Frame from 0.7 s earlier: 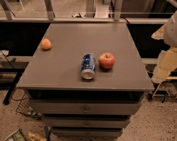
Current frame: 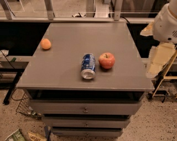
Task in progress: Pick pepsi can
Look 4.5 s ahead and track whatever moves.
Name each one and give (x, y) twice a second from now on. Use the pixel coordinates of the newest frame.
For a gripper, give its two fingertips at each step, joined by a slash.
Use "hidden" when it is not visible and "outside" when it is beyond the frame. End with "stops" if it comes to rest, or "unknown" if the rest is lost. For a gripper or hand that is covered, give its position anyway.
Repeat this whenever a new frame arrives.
blue pepsi can: (88, 66) (88, 66) (88, 66) (88, 66) (88, 66) (88, 66) (88, 68) (88, 68) (89, 67) (88, 62)
robot gripper: (141, 34)/(149, 77) (126, 36)/(138, 75) (110, 39)/(127, 74) (96, 41)/(117, 72) (88, 45)/(110, 73) (81, 49)/(105, 76) (81, 57)/(100, 79) (81, 62)/(96, 79) (80, 62)/(93, 77) (79, 57)/(92, 73)

